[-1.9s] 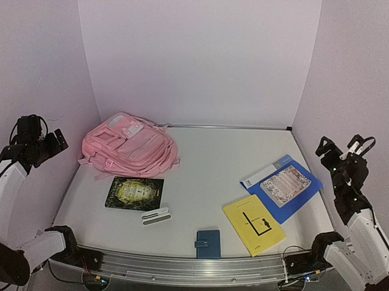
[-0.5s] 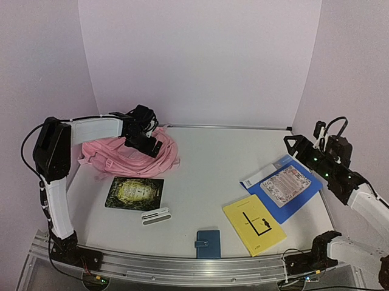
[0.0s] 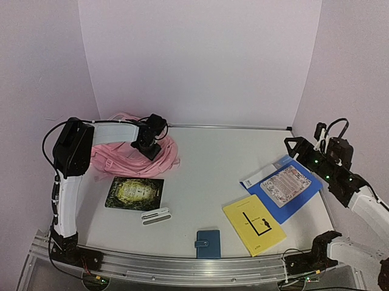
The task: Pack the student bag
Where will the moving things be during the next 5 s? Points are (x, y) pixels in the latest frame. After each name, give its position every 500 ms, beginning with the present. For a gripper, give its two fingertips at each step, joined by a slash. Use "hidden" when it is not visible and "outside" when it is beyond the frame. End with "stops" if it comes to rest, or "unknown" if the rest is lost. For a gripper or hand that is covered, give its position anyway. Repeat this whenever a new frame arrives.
pink backpack: (129, 147) (129, 144) (143, 137) (160, 160) (159, 172) (158, 173) (157, 173) (155, 172) (165, 169) (171, 175) (172, 179)
left gripper: (160, 148)/(152, 159) (156, 149)/(151, 154) (148, 128)/(145, 131) (163, 148)/(161, 150) (158, 162)/(149, 164) (131, 166)/(115, 179) (124, 181)/(106, 196) (126, 182)/(116, 193) (133, 165)/(128, 171) (143, 151)/(133, 156) (133, 146)/(115, 157)
right gripper: (285, 140)/(291, 156) (285, 142)/(291, 158) (282, 143)/(289, 159) (268, 152)/(277, 164) (248, 159)/(258, 168) (203, 171)/(214, 177) (193, 178)/(203, 183) (194, 178)/(198, 182) (189, 177)/(193, 181) (167, 186)/(176, 194) (176, 162)/(185, 178)

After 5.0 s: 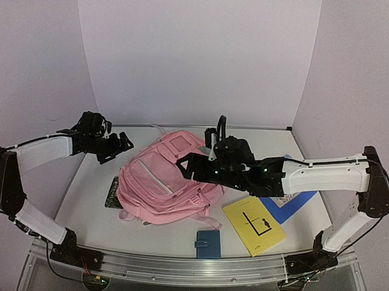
pink backpack: (172, 179) (172, 179) (172, 179) (172, 179) (172, 179) (172, 179) (172, 178) (173, 177) (174, 170) stops
left gripper: (133, 146)/(115, 157) (120, 182)/(106, 196) (123, 185)/(111, 198) (126, 185)/(114, 198) (126, 187)/(115, 198) (126, 190)/(118, 197) (125, 193)/(121, 196) (125, 190)/(123, 192) (126, 173)/(124, 176) stops
right gripper: (176, 162)/(185, 178) (198, 194)/(206, 204) (200, 205)/(208, 213) (201, 212)/(208, 220) (201, 213)/(207, 220) (199, 213)/(204, 219) (197, 213)/(201, 218) (206, 207)/(208, 211) (202, 204)/(209, 211) stops

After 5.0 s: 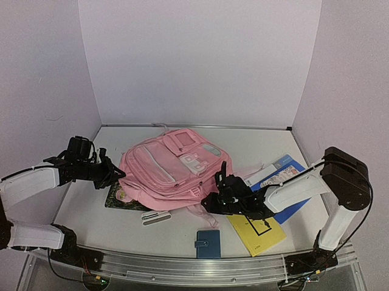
pink backpack: (174, 170) (174, 169) (174, 169) (175, 169) (176, 169) (176, 169) (176, 169) (176, 169) (176, 168) (177, 169) (182, 171)
left gripper: (126, 173)/(124, 176) (126, 174)/(124, 176) (126, 175)/(124, 178) (128, 176)/(126, 179) (128, 176)/(126, 179) (128, 176)/(126, 179) (128, 176)/(126, 179) (128, 176)/(126, 178) (128, 175)/(126, 178) (129, 176)/(127, 178) (133, 176)/(132, 178)
right gripper: (201, 202)/(207, 211) (201, 201)/(206, 210) (202, 200)/(205, 211) (199, 202)/(203, 213) (202, 201)/(210, 213) (202, 203)/(210, 214) (200, 205)/(207, 214) (197, 202)/(203, 212) (195, 200)/(201, 210) (198, 203)/(203, 211) (196, 209)/(201, 216)

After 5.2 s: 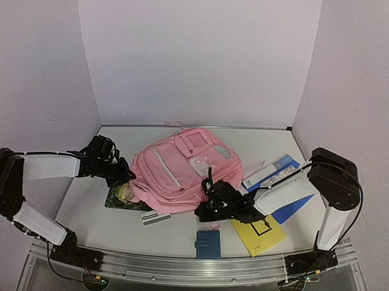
pink backpack: (185, 171) (190, 169) (194, 167) (196, 166) (197, 165) (198, 165) (198, 165) (198, 165) (199, 163) (205, 159) (208, 158)
left gripper: (136, 176)/(134, 178) (142, 170)/(140, 173) (146, 164)/(144, 167) (150, 159)/(148, 163) (154, 158)/(155, 163) (156, 158)/(156, 165) (151, 164)/(142, 172) (146, 167)/(131, 177) (146, 167)/(131, 177) (155, 170)/(143, 177) (168, 172)/(159, 178)
right gripper: (194, 211)/(199, 217) (186, 208)/(191, 214) (176, 205)/(179, 211) (174, 200)/(176, 207) (185, 191)/(189, 201) (188, 185)/(193, 196) (168, 188)/(175, 195) (152, 191)/(160, 193) (151, 190)/(157, 190) (175, 174)/(178, 181) (185, 167)/(188, 176)

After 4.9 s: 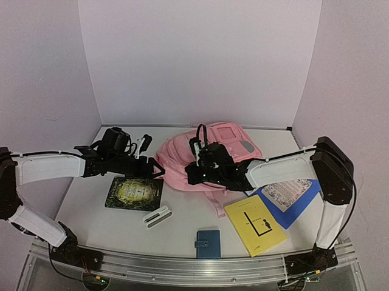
left gripper: (165, 171)/(154, 177) (179, 175)/(170, 182) (189, 177)/(181, 186) (191, 176)/(185, 189) (189, 174)/(184, 188) (186, 173)/(183, 186) (184, 172)/(181, 184) (180, 171)/(177, 180) (176, 170)/(173, 175) (187, 174)/(183, 180) (193, 178)/(189, 185)
right gripper: (185, 168)/(188, 177) (185, 165)/(187, 172) (184, 164)/(187, 170) (184, 162)/(186, 169) (184, 161)/(185, 168) (185, 161)/(186, 167) (185, 161)/(186, 167) (189, 166)/(189, 172) (193, 172)/(193, 177) stops

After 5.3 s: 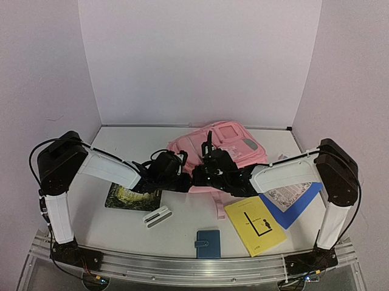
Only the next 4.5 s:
pink backpack: (215, 158) (215, 158) (215, 161) (212, 164) (210, 166) (208, 167) (206, 169) (204, 170) (201, 171) (198, 173)
left gripper: (193, 179)/(190, 186) (186, 177)/(184, 181) (173, 171)/(172, 175) (166, 172)/(165, 176) (164, 177)/(163, 180) (161, 177)/(159, 179) (157, 174)/(155, 176) (154, 167)/(152, 170) (152, 156)/(150, 159) (150, 154)/(149, 156)
right gripper: (193, 172)/(193, 178) (194, 173)/(193, 178) (196, 176)/(197, 181) (188, 180)/(189, 184) (171, 181)/(174, 185) (173, 183)/(175, 187) (177, 181)/(179, 185) (182, 174)/(184, 177) (188, 166)/(190, 169) (190, 167)/(192, 170)

